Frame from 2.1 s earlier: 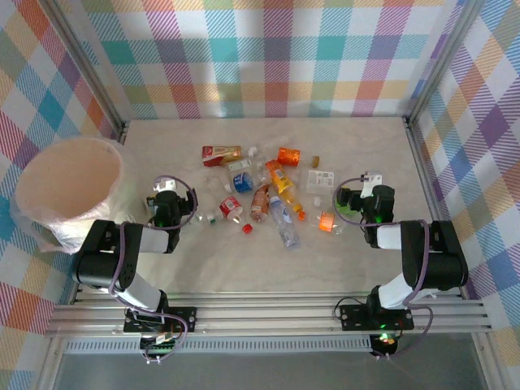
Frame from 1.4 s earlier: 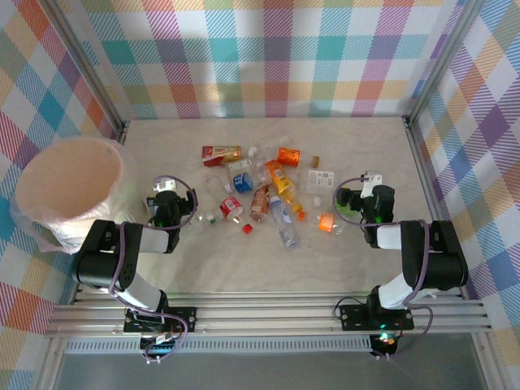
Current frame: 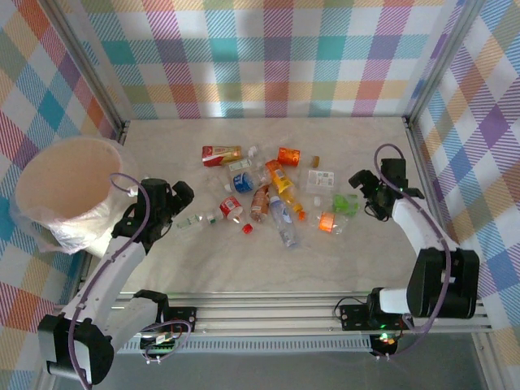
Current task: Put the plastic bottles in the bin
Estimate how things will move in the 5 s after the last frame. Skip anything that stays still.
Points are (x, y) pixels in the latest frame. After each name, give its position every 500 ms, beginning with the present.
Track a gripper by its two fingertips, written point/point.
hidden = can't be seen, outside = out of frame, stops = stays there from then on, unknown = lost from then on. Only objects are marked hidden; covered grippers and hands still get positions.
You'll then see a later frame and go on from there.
clear bottle with lime-green label: (338, 204) (338, 204) (338, 205) (346, 200) (337, 186) (316, 174) (300, 174) (295, 172) (242, 159) (131, 142) (57, 152)
robot's left gripper: (162, 210)/(184, 190) (171, 215)/(192, 196) (172, 215)/(194, 196) (183, 212)/(204, 195) (226, 184)/(248, 178) (284, 164)/(303, 181) (294, 169)/(311, 189) (296, 167)/(308, 179) (251, 156)/(267, 164) (117, 150)/(139, 144) (58, 173)/(75, 159)
robot's right gripper: (356, 183)/(373, 205) (352, 188)/(359, 215) (352, 196)/(354, 220) (357, 200)/(358, 215) (369, 154)/(376, 166) (322, 152)/(329, 157) (302, 151)/(310, 156) (298, 150)/(307, 157) (306, 145)/(322, 153) (307, 148)/(325, 154) (307, 151)/(327, 156)

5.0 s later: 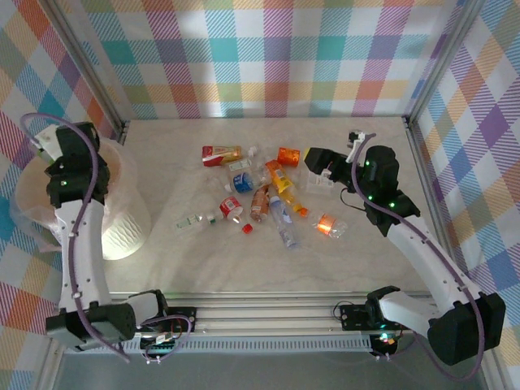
robot's left gripper: (59, 170)/(76, 157) (85, 178)/(98, 164) (99, 188)/(110, 175) (101, 191)/(114, 176) (95, 190)/(112, 172) (100, 164)/(119, 140) (192, 155)/(213, 143) (230, 167)/(255, 160) (225, 167)/(251, 157) (225, 174)/(250, 164) (231, 178)/(256, 168)
robot's right gripper: (307, 151)/(326, 156) (305, 153)/(325, 159) (303, 155)/(323, 161) (303, 154)/(322, 161) (302, 156)/(322, 164) (305, 162)/(325, 172) (317, 184)/(337, 202) (328, 202)/(338, 230) (331, 215)/(332, 242) (334, 220)/(333, 239) (336, 220)/(335, 237)

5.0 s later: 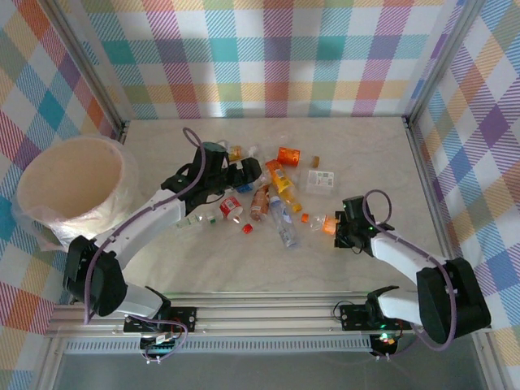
clear bottle with orange cap and label: (327, 224) (327, 199) (310, 181) (289, 172) (284, 172) (279, 171) (251, 165) (187, 159) (115, 156) (60, 166) (45, 187)
robot's left gripper: (232, 178)/(257, 169) (252, 175)/(274, 169) (274, 172)/(292, 177) (289, 174)/(302, 185) (294, 177)/(302, 185) (292, 177)/(300, 185) (259, 163)/(273, 167) (180, 152)/(199, 151) (101, 144)/(121, 137) (52, 186)/(69, 173) (50, 207)/(64, 192)
robot's right gripper: (338, 218)/(337, 235) (340, 186)/(349, 198) (315, 157)/(325, 160) (295, 158)/(303, 159) (287, 157)/(295, 158) (286, 156)/(299, 158) (295, 153)/(312, 156) (291, 160)/(309, 160) (288, 162)/(306, 161) stops

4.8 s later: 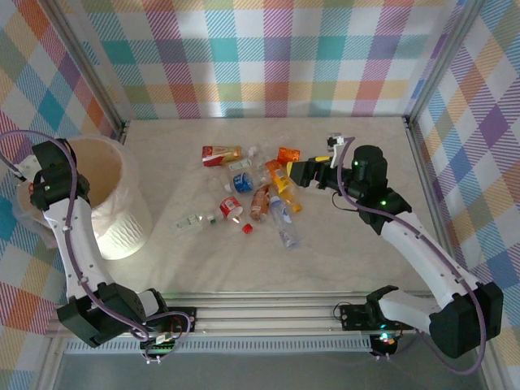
pale blue water bottle: (283, 220) (283, 220) (283, 220) (283, 220) (283, 220) (283, 220) (283, 220) (281, 220) (280, 211) (269, 184) (259, 178)
robot's left gripper: (46, 203)/(61, 188) (52, 211)/(65, 197) (43, 211)/(63, 187) (71, 179)/(99, 154) (147, 147)/(175, 132) (216, 163)/(241, 154) (239, 184)/(262, 172) (250, 196)/(271, 182) (250, 197)/(272, 185) (264, 188)/(285, 181) (268, 173)/(281, 169)
robot's right gripper: (289, 165)/(308, 161) (288, 165)/(307, 162) (289, 165)/(308, 163) (291, 165)/(311, 164) (291, 183)/(313, 188) (281, 221)/(304, 219) (276, 239)/(298, 230) (281, 244)/(294, 235) (276, 227)/(288, 221) (265, 211)/(276, 206) (259, 211)/(270, 205)

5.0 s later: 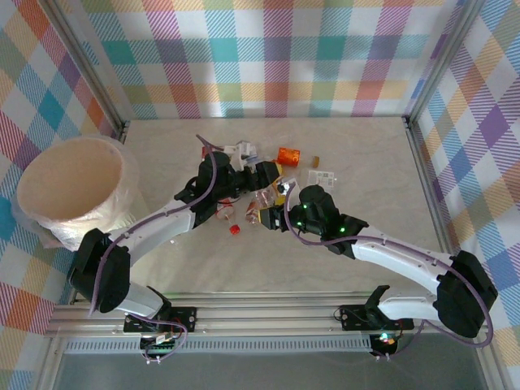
pale blue water bottle: (259, 178) (256, 179) (252, 180) (242, 176) (191, 155) (120, 153) (87, 159) (73, 165) (75, 171) hidden hidden
robot's left gripper: (268, 173)/(281, 169) (266, 171)/(274, 169) (264, 169)/(272, 167) (249, 168)/(259, 166) (192, 140)/(208, 138) (98, 141)/(116, 133) (48, 156)/(62, 143) (57, 168)/(65, 154) (56, 178)/(63, 156) (55, 183)/(65, 149) (65, 156)/(81, 122)
robot's right gripper: (259, 211)/(270, 205) (257, 208)/(269, 202) (251, 214)/(268, 204) (248, 213)/(268, 197) (254, 202)/(277, 186) (257, 199)/(281, 183) (260, 199)/(285, 184) (264, 202)/(289, 187) stops

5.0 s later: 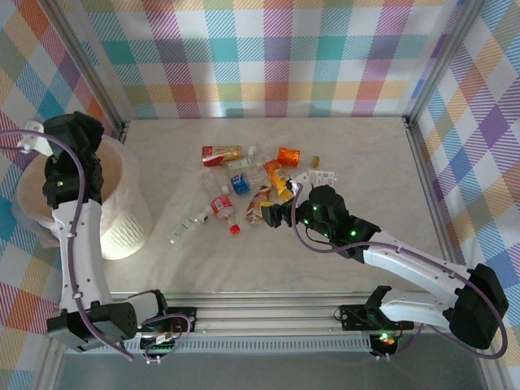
clear bottle with dark green neck band: (189, 227) (189, 227) (189, 227) (189, 227) (189, 227) (191, 226) (191, 219) (183, 196) (170, 166) (133, 141) (79, 137)
robot's left gripper: (64, 156)/(80, 123) (134, 128)/(163, 108) (180, 161)/(213, 162) (178, 212)/(207, 220) (178, 220)/(204, 232) (182, 228)/(201, 239) (183, 222)/(198, 230) (180, 199)/(198, 203) (177, 170)/(196, 169) (138, 152)/(159, 147) (74, 144)/(96, 133)
robot's right gripper: (263, 203)/(288, 188) (268, 203)/(294, 192) (272, 205)/(299, 197) (272, 207)/(299, 199) (273, 206)/(301, 198) (277, 206)/(304, 198) (279, 206)/(307, 198) (276, 205)/(304, 197) (273, 202)/(301, 194) (269, 202)/(296, 193) (265, 199)/(293, 190)

